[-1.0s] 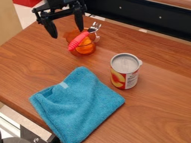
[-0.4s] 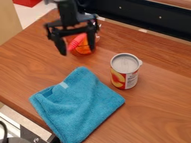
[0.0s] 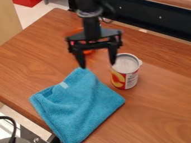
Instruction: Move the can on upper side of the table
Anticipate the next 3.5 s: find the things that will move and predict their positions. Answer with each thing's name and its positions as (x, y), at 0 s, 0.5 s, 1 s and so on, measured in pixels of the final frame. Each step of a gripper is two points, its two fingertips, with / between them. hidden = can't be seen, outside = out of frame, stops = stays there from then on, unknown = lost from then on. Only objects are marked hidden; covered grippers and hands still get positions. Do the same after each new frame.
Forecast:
can of peaches: (125, 71) (125, 71) (126, 69) (127, 66) (127, 55) (127, 45) (127, 42) (127, 41)
robot gripper: (83, 68)/(113, 65) (101, 82)/(130, 79) (110, 84)/(138, 82) (113, 76)/(140, 76) (115, 66)/(139, 66) (115, 57)/(138, 57) (112, 57)/(136, 56) (109, 59)/(134, 57)

